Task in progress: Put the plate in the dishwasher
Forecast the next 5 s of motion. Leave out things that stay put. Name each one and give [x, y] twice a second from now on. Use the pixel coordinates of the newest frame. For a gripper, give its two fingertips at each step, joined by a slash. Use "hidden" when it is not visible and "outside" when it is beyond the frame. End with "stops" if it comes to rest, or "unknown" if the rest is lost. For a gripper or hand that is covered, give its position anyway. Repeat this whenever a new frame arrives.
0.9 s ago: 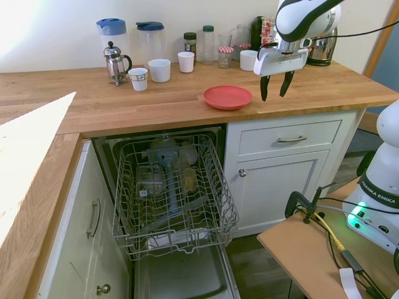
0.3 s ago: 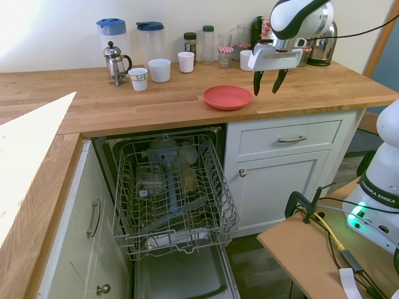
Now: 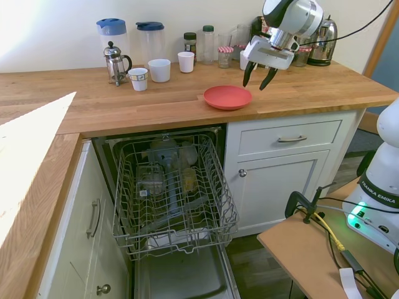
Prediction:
red plate: [228, 97] [228, 97] [228, 97] [225, 98] [219, 97] [208, 92] [191, 77] [166, 129] [153, 154] [157, 173] [155, 191]
gripper: [262, 88]/[247, 85] [252, 94]/[237, 89] [248, 95]/[235, 90] [244, 93]/[238, 91] [240, 94]/[239, 93] [229, 85]/[229, 85] [210, 63]/[210, 63] [180, 101]/[180, 101] [165, 130]/[165, 130] [172, 159]/[172, 159] [168, 173]/[168, 173]

